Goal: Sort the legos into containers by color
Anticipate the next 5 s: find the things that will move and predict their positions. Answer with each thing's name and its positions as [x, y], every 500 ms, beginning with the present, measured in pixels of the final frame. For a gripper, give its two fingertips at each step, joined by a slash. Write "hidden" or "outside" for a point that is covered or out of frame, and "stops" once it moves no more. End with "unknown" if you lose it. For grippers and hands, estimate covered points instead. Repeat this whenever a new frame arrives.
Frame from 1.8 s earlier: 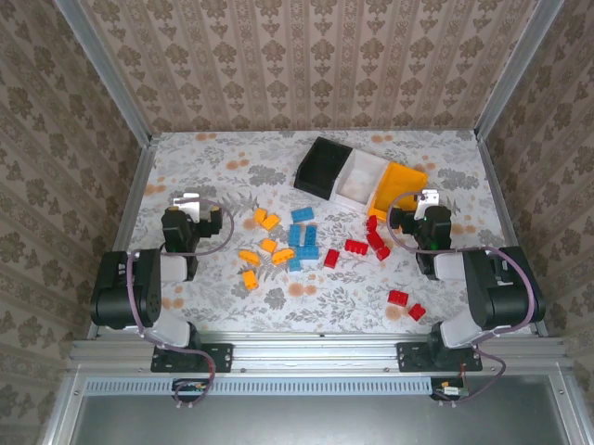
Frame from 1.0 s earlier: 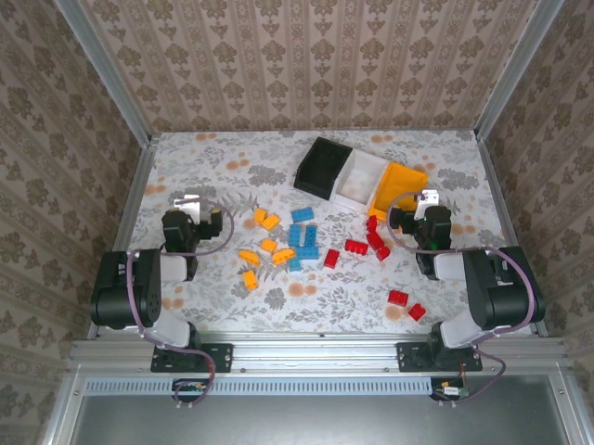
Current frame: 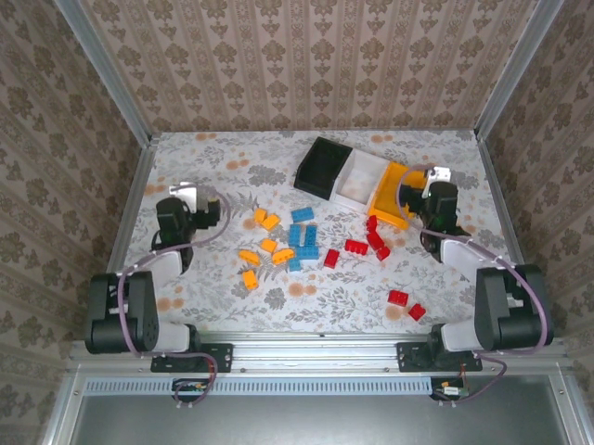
red rectangular lego brick: [397, 298] [397, 298] [397, 298] [397, 298] [397, 298] [396, 297] [394, 296] [386, 288] [378, 220] [390, 198] [388, 203]
robot's left gripper: [179, 199]/[212, 200] [154, 201]/[188, 190] [167, 232]/[193, 212] [198, 229]/[226, 216] [209, 230]/[238, 219] [208, 229]/[238, 218] [207, 230]/[237, 218] [203, 229]/[232, 217] [201, 230]/[230, 217] [195, 232]/[225, 219] [194, 233]/[223, 219]
robot's right gripper: [406, 185]/[439, 189] [410, 178]/[442, 189] [399, 208]/[427, 223] [388, 258]/[412, 270] [391, 287]/[415, 297] [387, 290]/[409, 299] [384, 291]/[402, 297] [380, 285]/[394, 289] [371, 215]/[383, 221] [384, 193]/[396, 200] [380, 193]/[397, 202]

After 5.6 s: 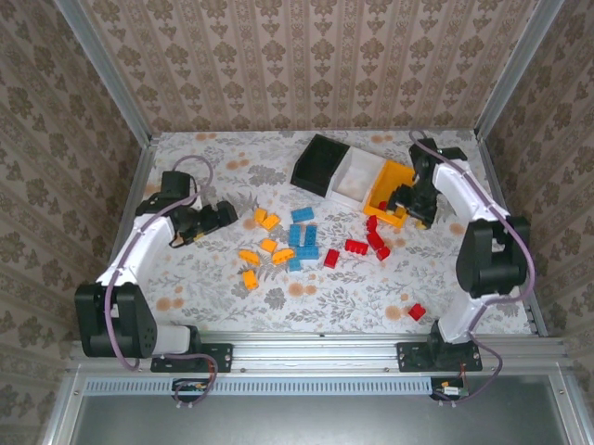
small red square lego brick: [417, 311] [417, 311] [417, 311] [410, 304] [405, 292] [398, 253] [390, 201] [386, 194] [385, 195] hidden hidden
robot's left gripper: [204, 232]/[232, 219] [222, 227]/[250, 216] [219, 224]/[247, 213] [216, 227]/[245, 216] [214, 228]/[243, 217] [212, 229]/[241, 217] [202, 233]/[231, 220] [195, 244]/[221, 227] [208, 240]/[231, 221] [230, 234]/[254, 219] [229, 233]/[254, 219]
robot's right gripper: [392, 215]/[414, 225] [403, 270]/[430, 284] [406, 291]/[430, 313] [403, 294]/[418, 311] [403, 295]/[410, 304] [396, 249]/[403, 257] [389, 191]/[395, 200] [381, 179]/[393, 194] [375, 169]/[395, 182] [361, 233]/[386, 235] [366, 229]/[384, 229]

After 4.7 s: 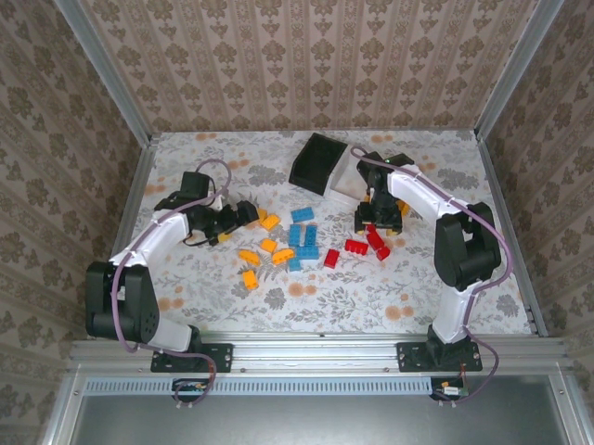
narrow red lego brick: [371, 223] [371, 223] [371, 223] [372, 223] [373, 212] [380, 189] [391, 176] [396, 180] hidden hidden hidden
robot's left gripper: [232, 234]/[256, 219] [227, 233]/[252, 219] [225, 235]/[250, 220] [224, 235]/[249, 220] [223, 237]/[249, 221] [224, 235]/[249, 220] [222, 237]/[247, 221] [221, 239]/[246, 223] [246, 228]/[274, 220] [278, 220]/[308, 222] [285, 219]/[314, 219]
robot's right gripper: [363, 233]/[387, 234] [367, 226]/[383, 227] [365, 223]/[380, 223] [368, 220]/[377, 221] [369, 215]/[376, 215] [379, 178]/[385, 179] [393, 175]/[401, 177] [393, 173]/[410, 176] [373, 220]/[393, 223] [374, 239]/[394, 245] [376, 242]/[396, 248]

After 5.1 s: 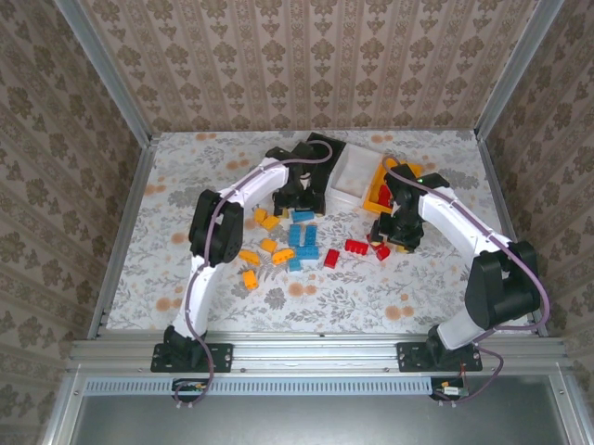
blue lego brick: [303, 214] [304, 215] [312, 210] [338, 179] [354, 165] [357, 172] [350, 169] stops
robot's left gripper: [289, 217]/[317, 216] [294, 217]/[315, 216] [299, 217]/[317, 216] [332, 180]/[347, 170] [353, 175]/[365, 161] [352, 177]/[365, 159] [349, 178]/[363, 161] [309, 166]/[329, 154] [240, 211]/[260, 196] [218, 221]/[237, 204] [217, 224]/[236, 207]
robot's right gripper: [376, 244]/[396, 249] [375, 245]/[395, 251] [373, 245]/[393, 251] [382, 258]/[402, 264] [381, 258]/[401, 265] [380, 257]/[399, 264] [379, 254]/[398, 261] [352, 242]/[372, 247] [309, 236]/[327, 238] [300, 239]/[318, 241] [306, 244]/[319, 245]

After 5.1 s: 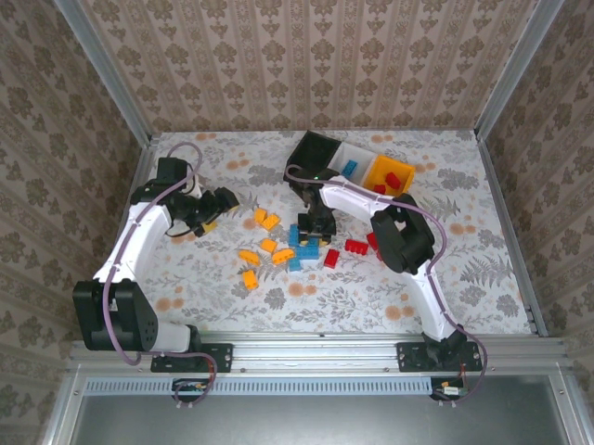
blue lego brick: [313, 237] [326, 216] [339, 194] [352, 172] [351, 177] [350, 182] stops
blue lego brick: [294, 235] [294, 235] [294, 235] [294, 235] [294, 235] [294, 235] [294, 235] [295, 235] [298, 232] [313, 214] [338, 182]
robot's left gripper: [217, 224]/[236, 207] [217, 223]/[237, 206] [234, 221]/[256, 206] [251, 225]/[277, 219] [254, 230]/[281, 225] [261, 225]/[287, 222] [283, 230]/[306, 233] [289, 235]/[308, 238] [294, 235]/[303, 236] [311, 207]/[321, 207] [332, 172]/[339, 166]
robot's right gripper: [307, 243]/[319, 244] [314, 236]/[323, 237] [328, 200]/[338, 202] [348, 173]/[356, 175] [342, 171]/[358, 175] [344, 160]/[361, 166] [358, 208]/[376, 214] [362, 210]/[380, 216] [368, 207]/[385, 214] [384, 198]/[401, 206] [390, 210]/[407, 219]

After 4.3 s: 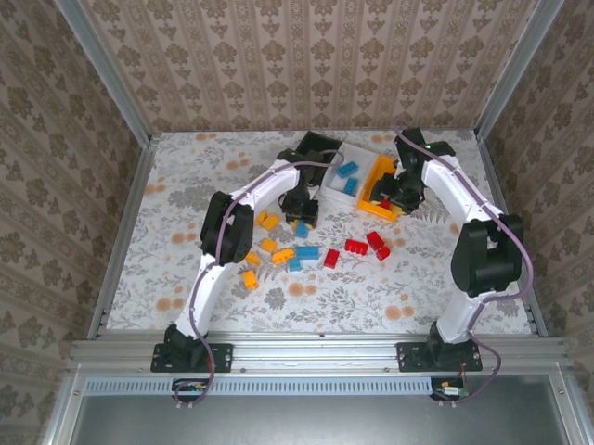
blue lego brick: [303, 227] [328, 195] [350, 168] [356, 166] stops
small red square lego brick: [382, 253] [382, 253] [382, 253] [382, 253] [382, 253] [382, 253] [382, 253] [382, 253] [383, 252] [385, 240] [379, 197]
robot's left gripper: [299, 226]/[308, 228] [322, 181]/[331, 177] [348, 169]/[354, 161] [351, 168]/[358, 156] [350, 167]/[359, 154] [342, 168]/[354, 157] [308, 169]/[324, 161] [269, 191]/[284, 181] [254, 196]/[269, 185] [253, 198]/[268, 187] [243, 197]/[260, 187]
robot's right gripper: [376, 203]/[393, 210] [387, 204]/[405, 213] [393, 215]/[410, 224] [395, 218]/[413, 228] [394, 219]/[412, 229] [391, 224]/[409, 234] [379, 247]/[398, 251] [374, 253]/[393, 255] [377, 255]/[389, 256] [381, 245]/[392, 246] [371, 188]/[381, 191]

